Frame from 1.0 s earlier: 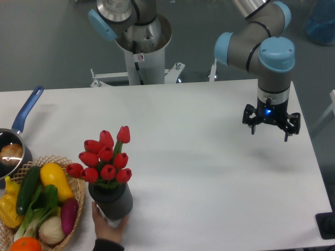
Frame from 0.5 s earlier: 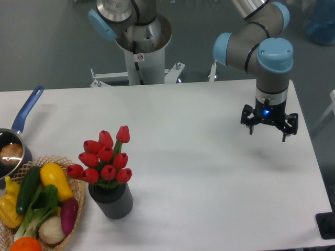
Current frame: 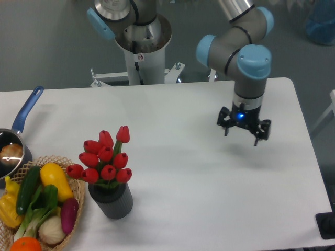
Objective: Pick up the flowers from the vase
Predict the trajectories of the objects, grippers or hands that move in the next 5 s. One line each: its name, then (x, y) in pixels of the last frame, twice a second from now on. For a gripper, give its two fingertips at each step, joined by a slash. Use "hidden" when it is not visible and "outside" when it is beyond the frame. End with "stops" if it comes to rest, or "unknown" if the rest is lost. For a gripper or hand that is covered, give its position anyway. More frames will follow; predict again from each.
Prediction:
red tulip bouquet: (105, 163) (105, 163) (105, 163) (105, 163) (104, 164) (98, 165) (88, 168) (85, 169) (82, 157) (70, 139) (89, 136)
dark gray ribbed vase: (110, 193) (110, 193) (110, 193) (110, 193) (110, 193) (110, 193) (105, 190) stops
gripper: (255, 142)/(228, 133) (227, 153)/(202, 141) (184, 169)/(160, 151) (151, 175)/(129, 152) (127, 180)/(109, 154) (116, 180)/(103, 157) (107, 170)/(106, 169) (108, 168)/(108, 167) (104, 154)/(104, 154) (95, 137)/(95, 137) (110, 126)/(110, 126)

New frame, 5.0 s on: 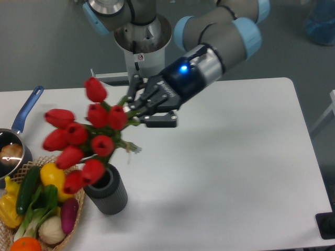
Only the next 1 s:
red tulip bouquet: (89, 136) (174, 157) (226, 175)
gripper: (110, 126)/(110, 126) (187, 133)/(187, 133) (226, 150)/(226, 150)

